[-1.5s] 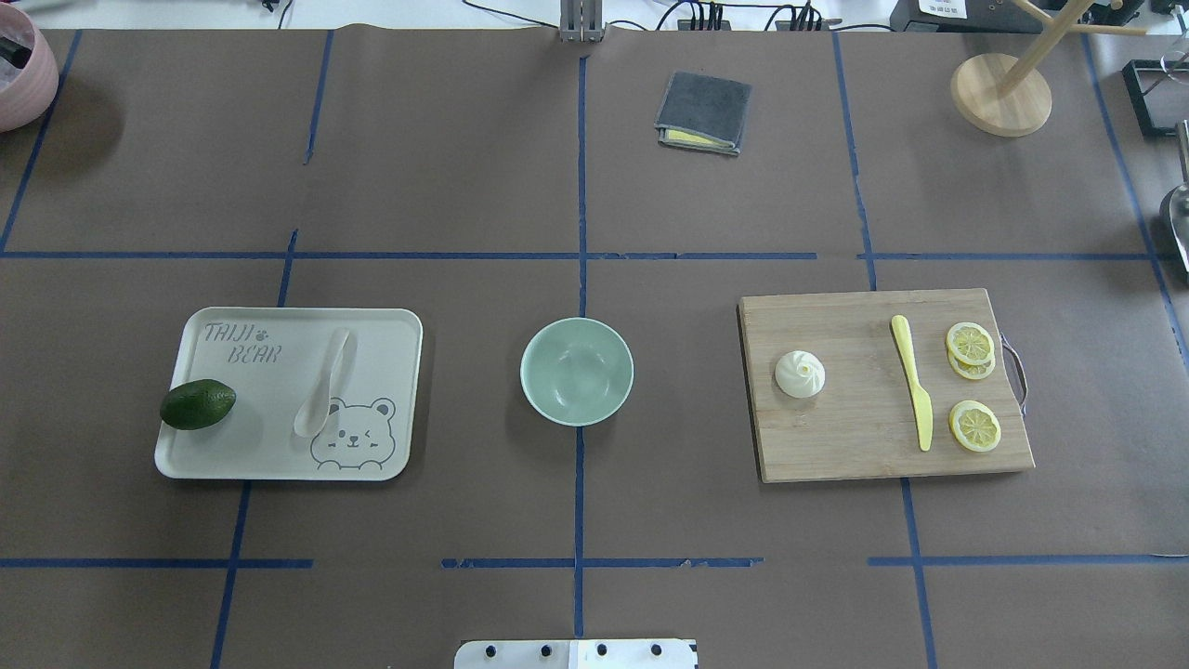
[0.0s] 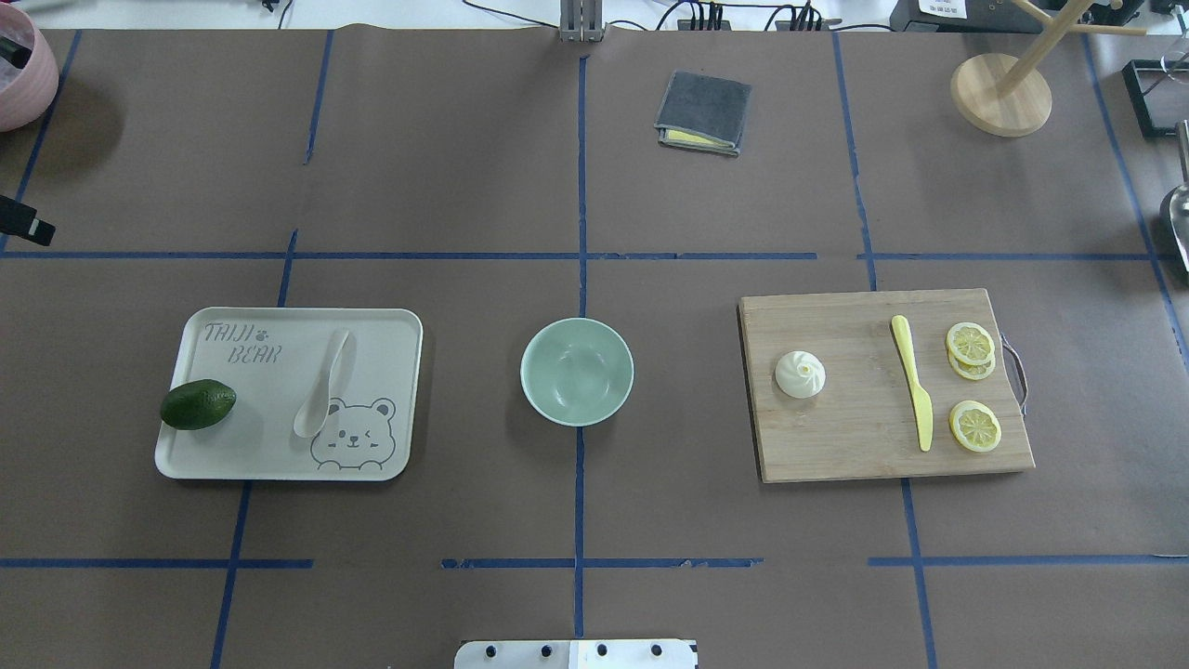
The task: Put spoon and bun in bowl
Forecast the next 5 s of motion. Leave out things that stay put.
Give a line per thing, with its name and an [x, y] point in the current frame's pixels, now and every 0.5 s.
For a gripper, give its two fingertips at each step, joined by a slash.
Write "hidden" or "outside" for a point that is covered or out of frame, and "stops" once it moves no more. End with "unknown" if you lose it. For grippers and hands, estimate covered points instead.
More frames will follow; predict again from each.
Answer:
white soup spoon: [323, 387] [323, 387] [323, 387] [323, 387] [323, 387] [324, 386] [324, 386] [325, 385] [339, 382] [363, 377] [392, 367]
robot's left gripper: outside/[51, 237] [128, 267]/[200, 272] [259, 318]/[329, 316] [297, 340]/[359, 338] [300, 355]/[355, 354] [309, 364]/[356, 363] [311, 368]/[348, 367] [319, 369]/[336, 369] [305, 369]/[317, 369] [323, 359]/[336, 357] [391, 336]/[402, 330]
robot's right gripper: outside outside outside [1131, 216]/outside [1080, 214]/[1154, 226] [1065, 218]/[1139, 230] [1061, 219]/[1136, 230] [1058, 217]/[1133, 228] [1052, 222]/[1126, 232] [985, 241]/[1058, 252] [890, 291]/[959, 299]

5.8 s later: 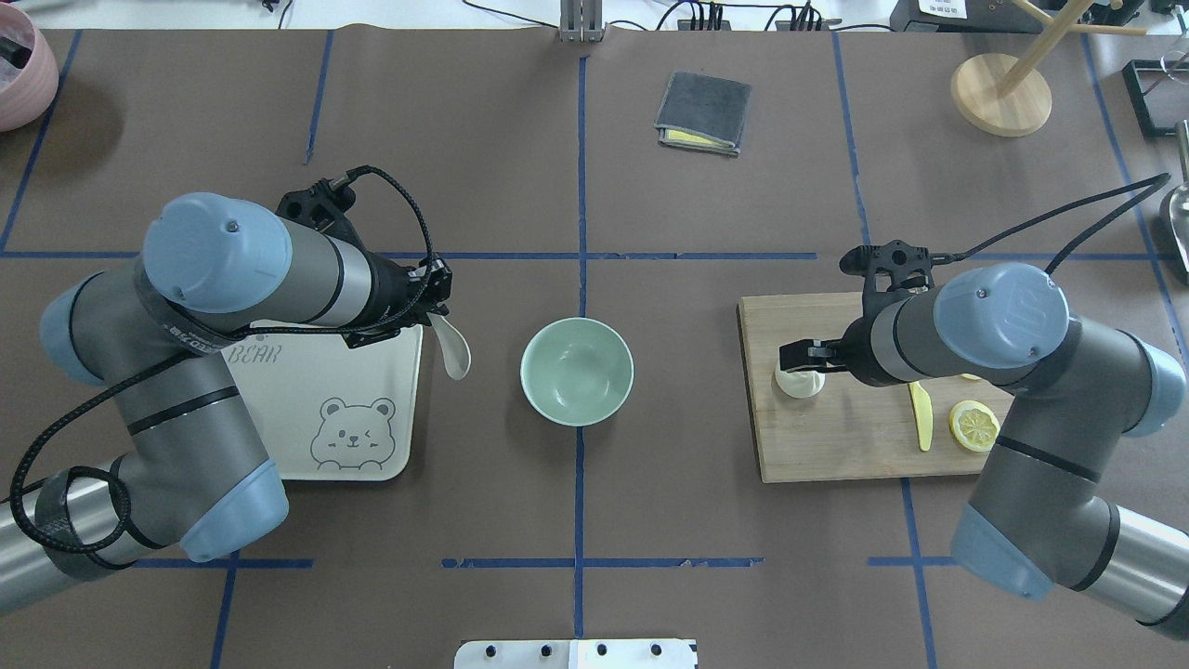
white soup spoon: [448, 344] [450, 342] [458, 339] [492, 333] [532, 344] [561, 355] stops
white steamed bun: [799, 374] [799, 374] [799, 374] [795, 371] [794, 359] [786, 347] [763, 336] [695, 316] [615, 310] [566, 339] [561, 350]
robot's left gripper: [431, 316]/[441, 308] [432, 314]/[443, 307] [441, 312]/[451, 304] [472, 306]/[482, 298] [519, 325]/[529, 316] [538, 334]/[549, 324] [512, 350]/[564, 311] [433, 315]/[504, 285] [324, 271]/[400, 255] [201, 233]/[281, 234] [107, 203]/[189, 217]
robot's right gripper: [790, 363]/[858, 364] [770, 377]/[832, 375] [776, 377]/[818, 376] [789, 374]/[801, 374] [791, 363]/[801, 363] [787, 352]/[794, 352] [768, 341]/[775, 341] [694, 313]/[702, 313] [604, 304]/[612, 305] [564, 339]/[575, 340] [552, 349]/[606, 352]

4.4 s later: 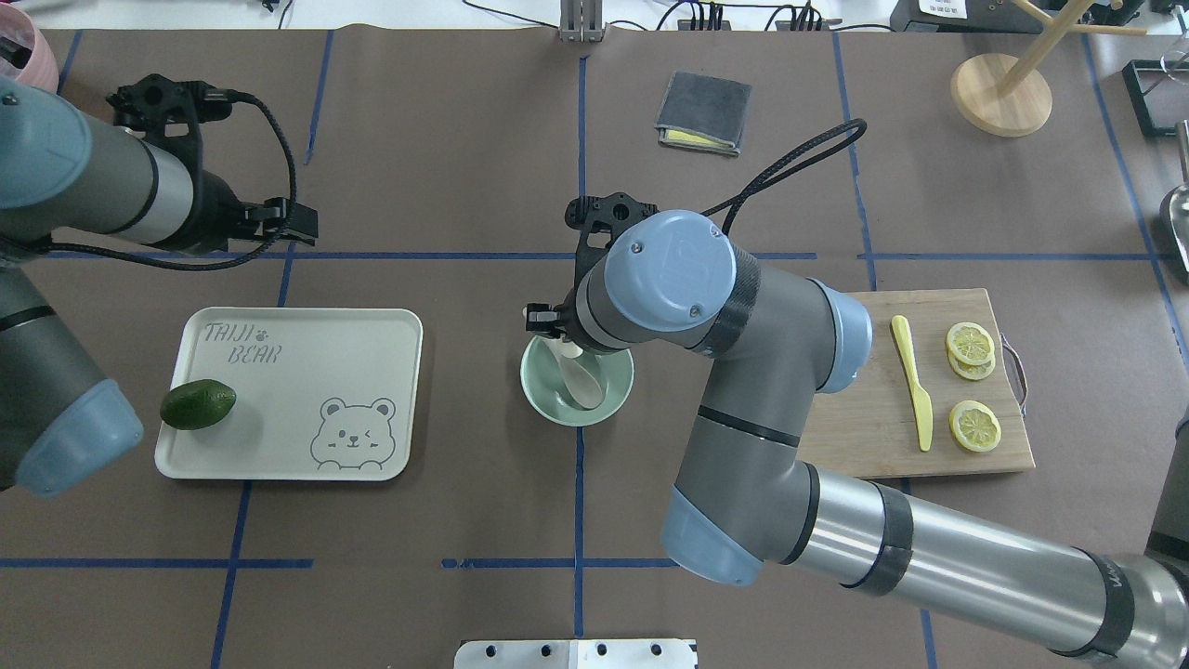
white steamed bun: [567, 336] [562, 348] [572, 365] [593, 377] [599, 379] stops
robot's left gripper: [227, 241]/[307, 238] [130, 209]/[212, 220] [39, 182]/[122, 203] outside/[12, 176] outside outside outside outside outside outside outside
robot's right gripper: [568, 333]/[577, 334] [556, 348]/[593, 350] [554, 352]/[628, 355] [589, 333]/[663, 333] [718, 273]/[795, 266] [931, 220]/[1006, 203] [1125, 209]/outside outside outside outside outside

